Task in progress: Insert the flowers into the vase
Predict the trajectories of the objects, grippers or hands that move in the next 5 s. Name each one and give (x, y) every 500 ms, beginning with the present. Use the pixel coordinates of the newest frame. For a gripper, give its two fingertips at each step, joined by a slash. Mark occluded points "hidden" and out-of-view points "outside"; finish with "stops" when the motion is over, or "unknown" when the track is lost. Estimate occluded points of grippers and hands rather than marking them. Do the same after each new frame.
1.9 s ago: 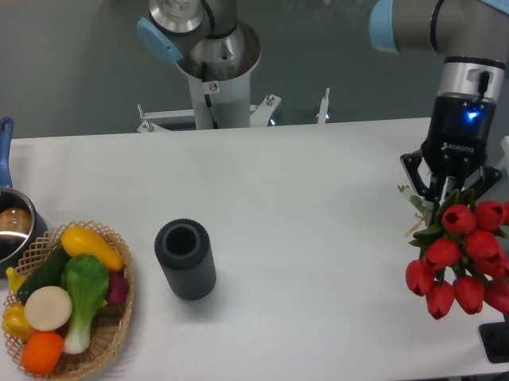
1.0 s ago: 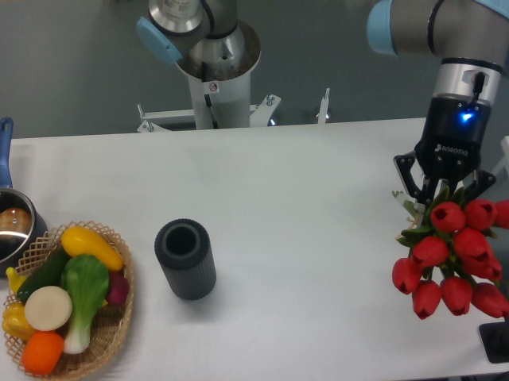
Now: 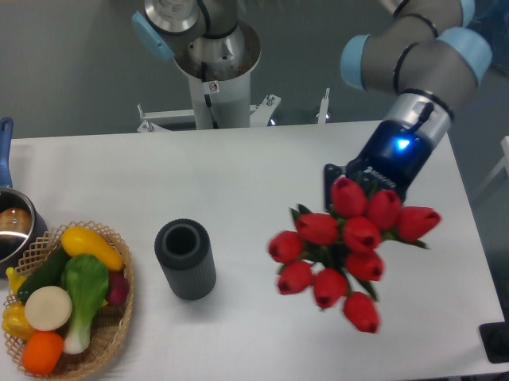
red tulip bouquet: (345, 247) (255, 201) (213, 176) (186, 157) (158, 137) (152, 134) (147, 139) (153, 150) (159, 159) (163, 169) (168, 180)
gripper: (332, 254)/(326, 250) (251, 233)/(245, 228) (195, 206)/(192, 201) (174, 195)/(170, 191) (173, 189)/(170, 185) (166, 184)/(164, 180) (155, 194)/(152, 190) (161, 200)/(158, 197) (166, 206)/(164, 202) (169, 213)/(166, 209) (171, 220)/(168, 216)

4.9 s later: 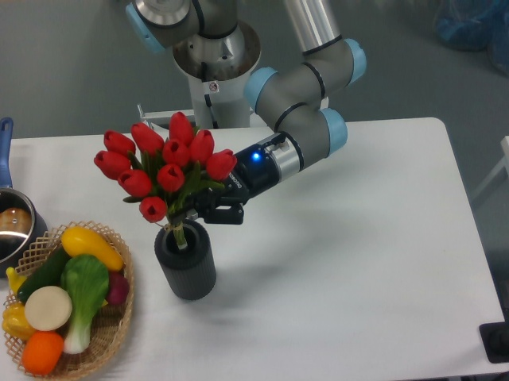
red tulip bouquet: (167, 179) (169, 184) (172, 190) (174, 195) (176, 197) (178, 202) (180, 208) (183, 214) (186, 217) (192, 219) (204, 217)
gripper: (171, 219)/(168, 215) (175, 224)/(172, 220) (176, 227)/(173, 223) (177, 228)/(174, 224) (177, 228)/(174, 224) (179, 232)/(176, 228) (179, 237)/(176, 233) (183, 240)/(180, 236) (185, 243)/(181, 238) (188, 247)/(180, 235) (196, 250)/(180, 229)

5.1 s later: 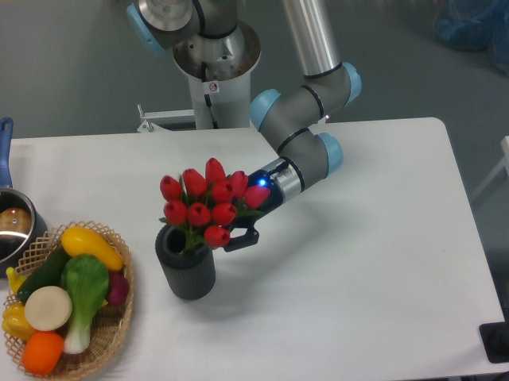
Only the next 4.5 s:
red tulip bouquet: (207, 216) (205, 221) (198, 215) (207, 216) (217, 214) (219, 215) (220, 217) (218, 217) (215, 217) (212, 217)
dark ribbed vase: (185, 260) (188, 256) (190, 251) (195, 251) (208, 251) (218, 250) (227, 250) stops
gripper: (196, 251)/(179, 228) (197, 251)/(178, 226) (209, 254)/(179, 216) (222, 252)/(191, 216) (238, 241)/(206, 208) (250, 231)/(216, 199) (248, 231)/(215, 200) (255, 230)/(220, 199) (269, 217)/(233, 189) (375, 180)/(330, 166)

